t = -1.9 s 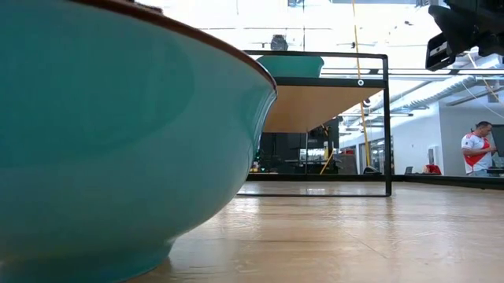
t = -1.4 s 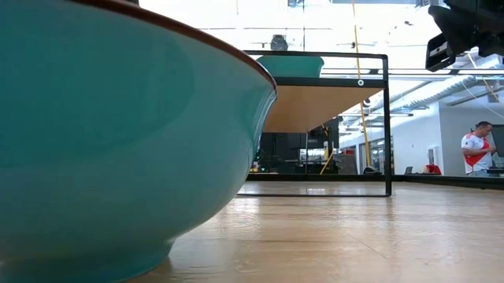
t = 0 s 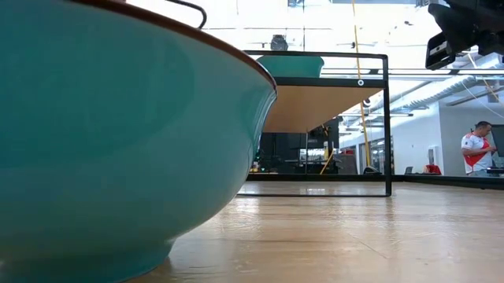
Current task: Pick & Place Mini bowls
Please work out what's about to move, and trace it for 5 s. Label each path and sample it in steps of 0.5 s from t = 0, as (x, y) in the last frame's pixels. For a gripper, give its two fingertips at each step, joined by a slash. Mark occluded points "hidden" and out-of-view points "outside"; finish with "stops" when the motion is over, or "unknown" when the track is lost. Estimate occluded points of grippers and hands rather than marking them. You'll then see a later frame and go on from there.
left gripper: (102, 102)/(130, 110) (106, 130)/(134, 135) (111, 143)/(135, 147) (115, 150)/(133, 151) (120, 151)/(128, 151) (120, 150)/(128, 150) (124, 143)/(132, 143) (134, 115)/(142, 115) (157, 60)/(163, 58) outside outside
right gripper: (428, 9)/(431, 4) (428, 9)/(431, 4) (428, 10)/(431, 4) (428, 10)/(430, 5) (428, 10)/(430, 5) (428, 10)/(430, 5) (426, 12)/(429, 7) (422, 17)/(425, 11) (421, 17)/(425, 12) (419, 20)/(422, 14) (414, 22)/(417, 16)

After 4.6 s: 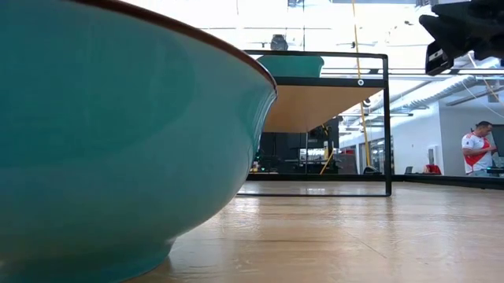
teal bowl with brown rim: hidden hidden (265, 5) (283, 31) (283, 45) (283, 58) stops
left gripper: outside outside (245, 3)/(250, 0) (263, 30)/(269, 26) (263, 41)/(271, 36) (263, 52)/(274, 47) outside outside outside outside outside
right gripper: (418, 20)/(421, 15) (413, 22)/(416, 17) (409, 24)/(411, 18) (409, 24)/(411, 19) (409, 26)/(411, 20) stops

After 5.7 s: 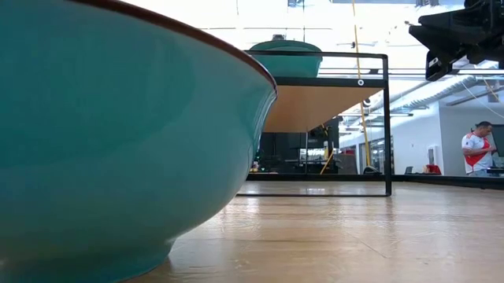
teal bowl with brown rim: (110, 134) (110, 134) (110, 134) (105, 131) (88, 128) (66, 126) (49, 141) (92, 141) (112, 149) (113, 155) (83, 160)
left gripper: outside (79, 47)/(118, 63) (79, 68)/(116, 82) (79, 94)/(102, 101) (68, 104)/(83, 108) (51, 106)/(63, 110) (41, 126)/(52, 127) (75, 122)/(83, 122) (95, 126)/(104, 124) (109, 126)/(117, 123) (112, 119)/(121, 116)

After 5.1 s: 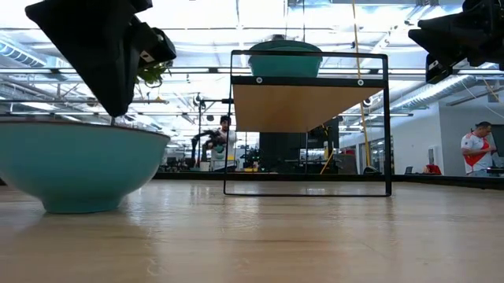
left gripper: (113, 117)/(122, 115) (131, 112)/(137, 109) (118, 73)/(125, 71) (85, 104)/(92, 103) (58, 150)/(70, 147) (79, 155)/(89, 151) (99, 154)/(109, 151) (96, 154)/(107, 151) (95, 155)/(106, 152) (97, 159)/(108, 155) (99, 162)/(110, 158)

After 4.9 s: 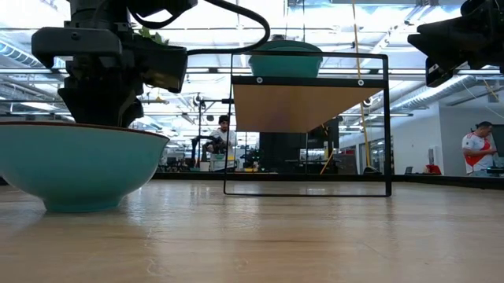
teal bowl with brown rim: (77, 162) (77, 162) (76, 162) (76, 162) (77, 162) (77, 162) (77, 162) (82, 165) (132, 60) (197, 24) (263, 12)
left gripper: (98, 162)/(109, 158) (99, 162)/(111, 158) (91, 161)/(108, 158) (94, 161)/(111, 158) (102, 162)/(113, 159) (106, 162)/(113, 160) (106, 162)/(113, 160) (109, 160)/(117, 158) (140, 50)/(148, 48) (191, 15)/(198, 13) (244, 6)/(250, 3)

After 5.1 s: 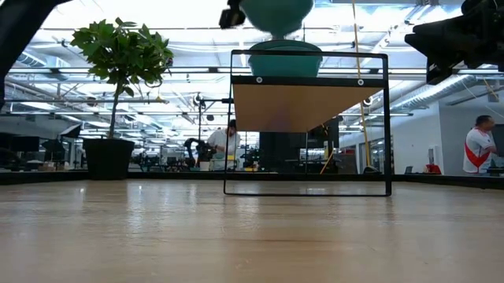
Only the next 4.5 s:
teal bowl with brown rim: (276, 9) (281, 27) (285, 44) (287, 54) stops
left gripper: (255, 5)/(261, 2) (261, 26)/(267, 22) (263, 39)/(271, 35) (261, 39)/(271, 34) outside outside outside outside outside outside

